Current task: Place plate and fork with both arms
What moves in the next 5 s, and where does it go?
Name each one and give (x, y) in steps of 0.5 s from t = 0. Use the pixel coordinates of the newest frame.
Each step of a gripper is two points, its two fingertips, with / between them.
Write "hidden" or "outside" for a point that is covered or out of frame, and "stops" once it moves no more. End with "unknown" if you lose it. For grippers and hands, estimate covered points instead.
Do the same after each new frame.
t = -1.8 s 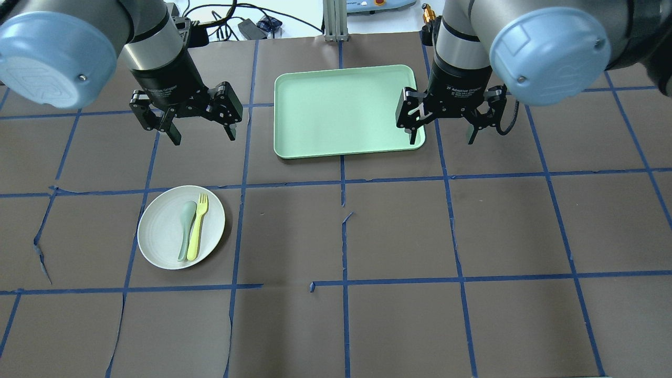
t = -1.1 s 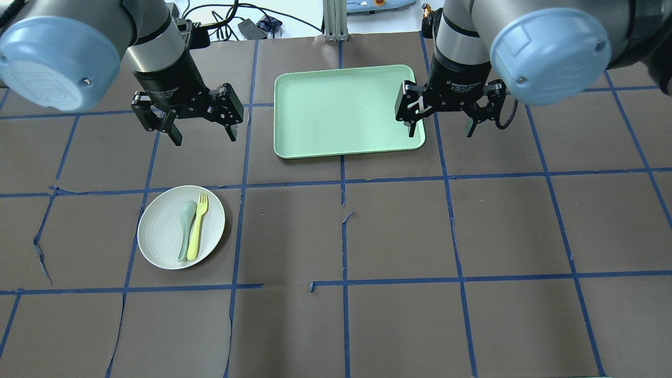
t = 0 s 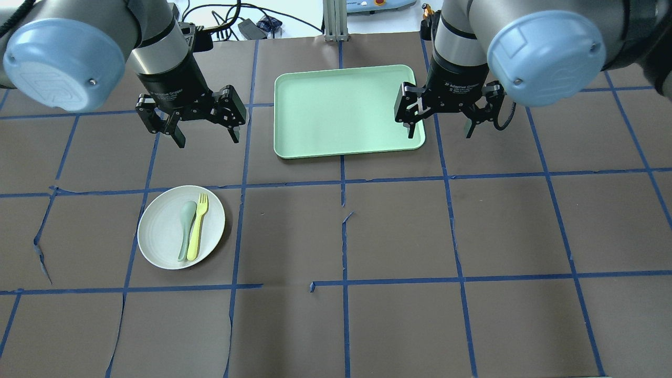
robot's left gripper: (186, 145)/(236, 140) (187, 146)/(237, 141) (186, 146)/(236, 141) (185, 148)/(235, 143) (186, 148)/(235, 143) (184, 148)/(233, 143) (154, 154)/(201, 144) (119, 184)/(160, 176) (115, 218)/(148, 216) (130, 233)/(154, 233) (141, 234)/(144, 234)

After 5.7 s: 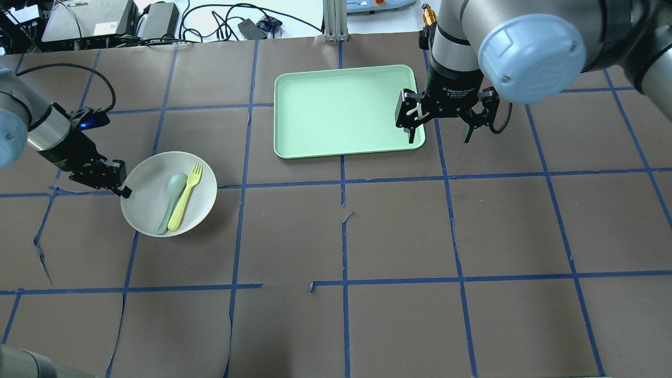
white round plate: (169, 194) (237, 133) (301, 96) (335, 89) (343, 97) (351, 104) stops
yellow plastic fork: (185, 196) (250, 133) (311, 96) (344, 90) (353, 98) (361, 105) stops
pale green spoon: (172, 201) (238, 139) (299, 103) (333, 96) (341, 103) (350, 109) stops
robot's left gripper: (129, 197)/(130, 197) (184, 148)/(185, 148) (265, 106)/(267, 105) (306, 104)/(308, 103) (314, 115)/(315, 114) (313, 116)/(319, 113) (283, 108)/(314, 94) (218, 112)/(259, 106) (185, 121)/(229, 115) (182, 126)/(227, 119) (184, 132)/(228, 124)
robot's right gripper: (414, 139)/(463, 139) (415, 139)/(465, 139) (422, 141)/(472, 140) (423, 141)/(473, 140) (424, 140)/(474, 139) (425, 136)/(475, 134) (425, 103)/(472, 104) (396, 74)/(438, 75) (370, 86)/(393, 86) (362, 99)/(378, 98) (360, 107)/(375, 106)

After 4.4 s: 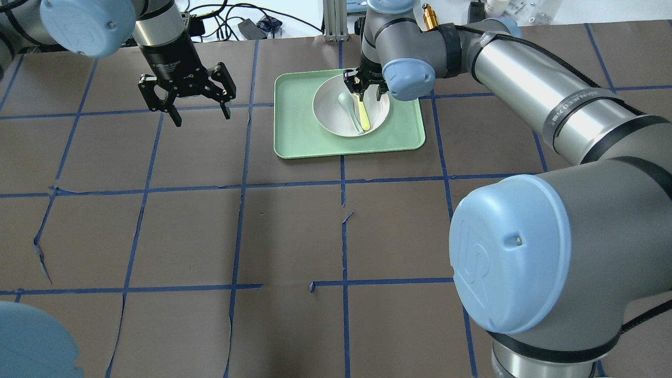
yellow plastic fork: (361, 105) (361, 105) (361, 105) (362, 105) (364, 90) (384, 81) (393, 88) (398, 102) stops
robot's right gripper: (363, 97)/(379, 97) (361, 106)/(375, 105) (359, 112)/(373, 112) (361, 114)/(370, 114) (363, 99)/(371, 99) (382, 87)/(390, 87) (399, 104)/(407, 104) (394, 107)/(418, 106) (407, 95)/(446, 91) (426, 108)/(475, 104) (421, 119)/(473, 116)

